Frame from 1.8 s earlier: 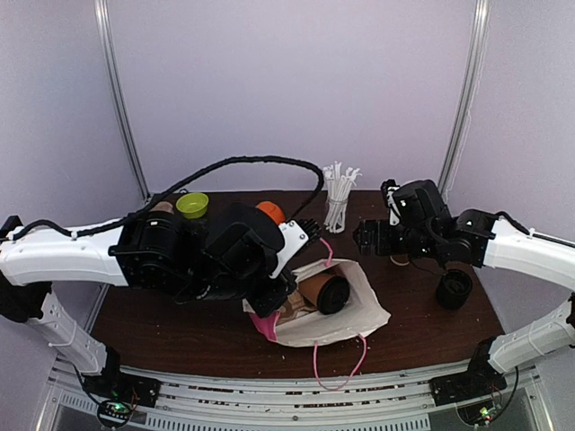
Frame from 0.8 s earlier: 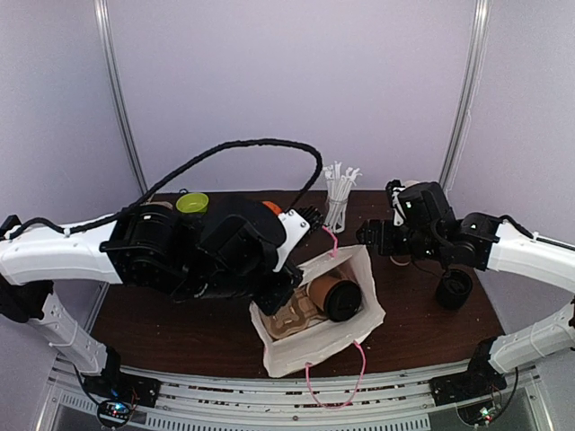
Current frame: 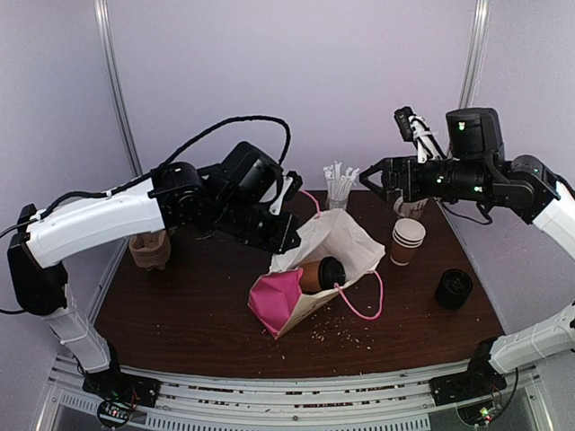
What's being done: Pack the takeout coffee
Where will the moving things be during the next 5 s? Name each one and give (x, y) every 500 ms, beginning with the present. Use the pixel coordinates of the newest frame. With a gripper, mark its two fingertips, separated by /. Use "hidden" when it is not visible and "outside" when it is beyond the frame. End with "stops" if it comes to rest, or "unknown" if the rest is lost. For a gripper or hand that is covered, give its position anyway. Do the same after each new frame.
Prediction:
pink and white paper bag: (312, 274) (311, 277) (307, 280) (306, 280) (305, 279) (307, 277) (308, 273) (304, 265) (301, 275) (302, 286) (296, 287)
brown coffee cup with black lid: (321, 275) (319, 275) (318, 274) (317, 272) (317, 270) (321, 270) (320, 268) (305, 258) (305, 263) (310, 273) hidden
brown cardboard cup carrier: hidden (305, 290) hidden hidden hidden hidden hidden (284, 268) (288, 277) (293, 285) hidden
robot's left gripper: (298, 244)/(298, 244) (301, 240)/(301, 240) (301, 242)/(301, 242) (304, 241)/(304, 241) (304, 242)/(304, 242) (301, 241)/(301, 241) (299, 243)/(299, 243) (280, 225)/(280, 225) (294, 248)/(294, 248) (311, 253)/(311, 253) (313, 252)/(313, 252)
robot's right gripper: (360, 179)/(391, 174) (321, 250)/(348, 231) (325, 285)/(352, 265) (321, 277)/(348, 265) (326, 275)/(339, 271) (334, 256)/(346, 253) (349, 239)/(361, 237) (353, 209)/(375, 208) (332, 252)/(348, 244) (316, 275)/(333, 270) (313, 269)/(332, 271)

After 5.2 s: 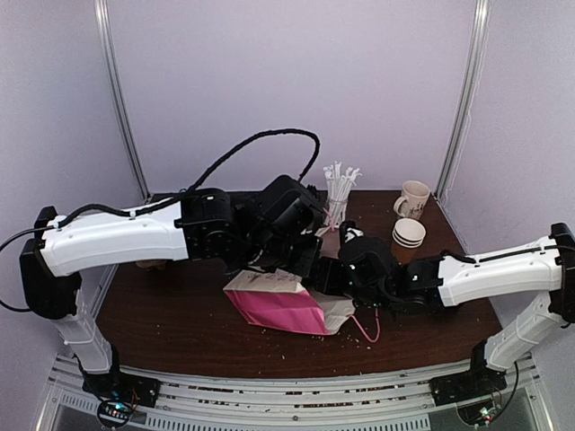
pink and white paper bag: (294, 287) (288, 283) (302, 279) (303, 276) (302, 274) (299, 273) (297, 271) (295, 268) (293, 265) (292, 268) (283, 272)
brown coffee cup with black lid: hidden hidden hidden hidden hidden (310, 260) hidden hidden (295, 250) (299, 255) hidden
robot's left gripper: (311, 253)/(311, 253) (302, 252)/(302, 252) (306, 245)/(306, 245) (308, 246)/(308, 246) (301, 243)/(301, 243) (299, 242)/(299, 242) (301, 242)/(301, 242) (299, 244)/(299, 244) (295, 241)/(295, 241) (290, 247)/(290, 247) (298, 245)/(298, 245)
robot's right gripper: (311, 268)/(330, 272) (291, 272)/(313, 277) (286, 272)/(309, 278) (299, 266)/(312, 269) (310, 261)/(313, 261) (313, 256)/(322, 258) (298, 252)/(315, 258) (300, 250)/(303, 251) (311, 246)/(311, 246) (312, 245)/(320, 248) (287, 242)/(307, 250)

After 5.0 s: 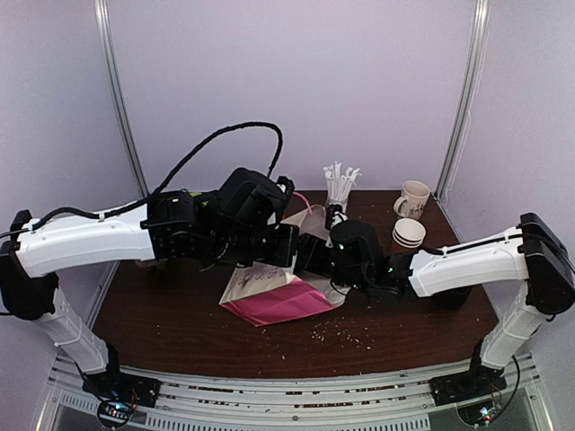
pink and white paper bag: (284, 272) (261, 278) (267, 276) (273, 274) (284, 265) (302, 259) (306, 274) (309, 278) (312, 281) (318, 283) (328, 283)
brown coffee cup with black lid: hidden hidden hidden (272, 260) (282, 255) (306, 247) (317, 261) (318, 263) (320, 264) (325, 265) (335, 265)
brown cardboard cup carrier: hidden hidden hidden hidden hidden (285, 265) (296, 274) hidden hidden hidden hidden
robot's left gripper: (298, 246)/(298, 246) (295, 248)/(295, 248) (288, 252)/(288, 252) (279, 246)/(279, 246) (272, 240)/(272, 240) (281, 241)/(281, 241) (301, 260)/(301, 260) (322, 279)/(322, 279) (328, 275)/(328, 275) (331, 262)/(331, 262) (337, 258)/(337, 258)
robot's right gripper: (289, 243)/(309, 251) (269, 245)/(288, 255) (274, 254)/(274, 254) (303, 241)/(303, 241) (317, 228)/(331, 232) (336, 231)/(350, 225) (317, 276)/(334, 268) (329, 277)/(352, 277) (317, 271)/(338, 276) (338, 280)/(355, 282) (322, 299)/(340, 291)

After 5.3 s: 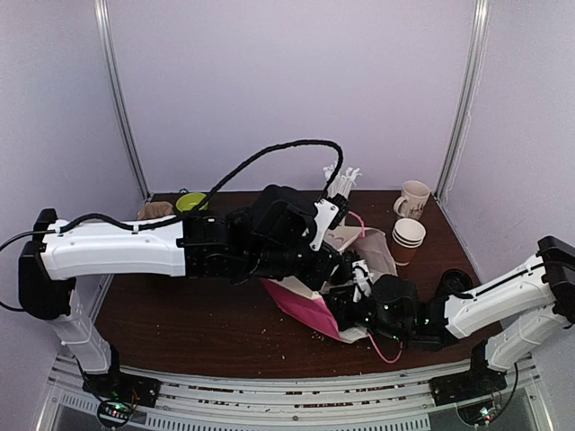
pink and white paper bag: (332, 285) (339, 282) (341, 275) (337, 273) (337, 276) (336, 273) (328, 270) (314, 269) (304, 267) (307, 259) (305, 259)
brown coffee cup with black lid: (340, 267) (346, 260) (349, 253) (348, 259) hidden hidden (334, 263) (334, 256) (342, 245) (370, 217) (395, 194)
brown cardboard cup carrier: hidden hidden hidden hidden hidden hidden hidden hidden hidden (299, 260) (297, 272)
robot's left gripper: (339, 261)/(339, 261) (342, 262)/(342, 262) (347, 252)/(347, 252) (344, 244)/(344, 244) (353, 251)/(353, 251) (355, 253)/(355, 253) (341, 244)/(341, 244) (323, 245)/(323, 245) (313, 242)/(313, 242) (297, 238)/(297, 238) (281, 224)/(281, 224)
robot's right gripper: (311, 298)/(331, 292) (328, 270)/(348, 275) (329, 257)/(348, 267) (340, 256)/(358, 266) (340, 249)/(358, 262) (338, 247)/(348, 253) (335, 248)/(345, 252) (343, 253)/(352, 255) (355, 254)/(363, 255) (387, 214)/(395, 214) (403, 197)/(416, 196)

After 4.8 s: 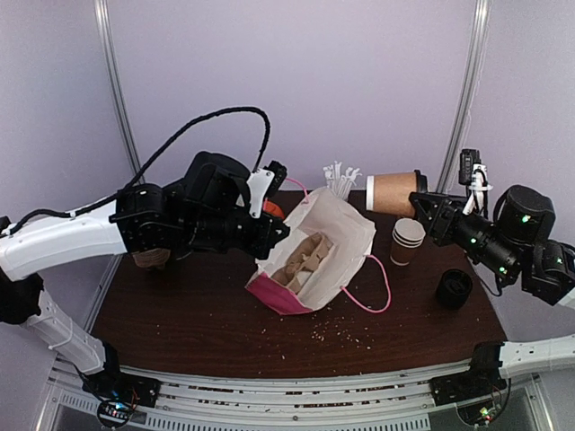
pink and white paper bag: (312, 252) (296, 267) (278, 291) (275, 293) (269, 289) (264, 282) (261, 269) (257, 272) (253, 239) (244, 231) (243, 228)
brown coffee cup with black lid: (395, 194) hidden (351, 290) (346, 288) stops
brown cardboard cup carrier: (301, 264) (291, 283) (279, 312) (278, 308) (275, 307) (271, 305) (262, 288) (247, 271) (244, 245) stops
robot's left gripper: (286, 231)/(286, 231) (274, 233)/(274, 233) (251, 269)/(251, 269) (245, 275)/(245, 275) (243, 274)/(243, 274) (235, 259)/(235, 259) (241, 239)/(241, 239) (240, 248)/(240, 248) (226, 210)/(226, 210) (214, 209)/(214, 209) (219, 208)/(219, 208)
robot's right gripper: (411, 196)/(422, 196) (374, 240)/(387, 235) (352, 283)/(362, 275) (339, 286)/(358, 273) (329, 259)/(357, 246) (333, 204)/(363, 199) (305, 248)/(333, 232) (309, 274)/(324, 264) (290, 220)/(304, 214) (293, 192)/(327, 184) (331, 163)/(363, 162)

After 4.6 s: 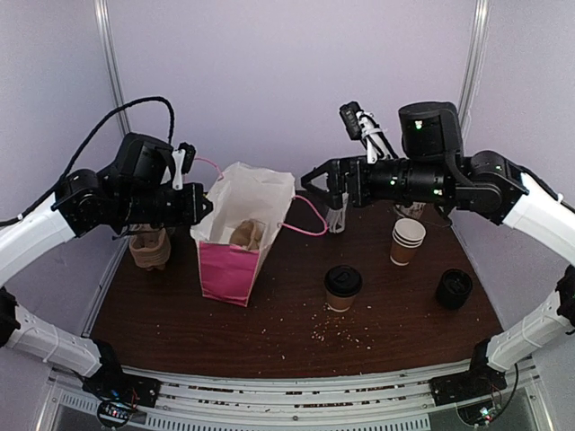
pink and white paper bag: (241, 233) (244, 227) (251, 233) (259, 243) (264, 258) (256, 238) (264, 247) (267, 246) (268, 239) (268, 233) (260, 244)
brown cardboard cup carrier: (244, 244) (248, 245) (251, 246) hidden hidden (263, 248) (267, 263) (269, 263) (270, 259) (271, 254) (261, 262)
robot's left gripper: (212, 208)/(212, 208) (220, 248)/(220, 248) (217, 186)/(217, 186) (229, 207)/(229, 207) (228, 265)/(228, 265) (228, 211)/(228, 211) (240, 223)/(240, 223) (245, 226)/(245, 226) (246, 234)/(246, 234) (246, 222)/(246, 222) (236, 218)/(236, 218)
robot's right gripper: (303, 181)/(337, 174) (331, 175)/(364, 174) (331, 180)/(364, 180) (328, 186)/(361, 186) (330, 195)/(362, 196) (331, 185)/(362, 183) (305, 212)/(337, 206) (312, 251)/(334, 244) (313, 262)/(332, 253) (304, 228)/(326, 221) (311, 211)/(345, 204)

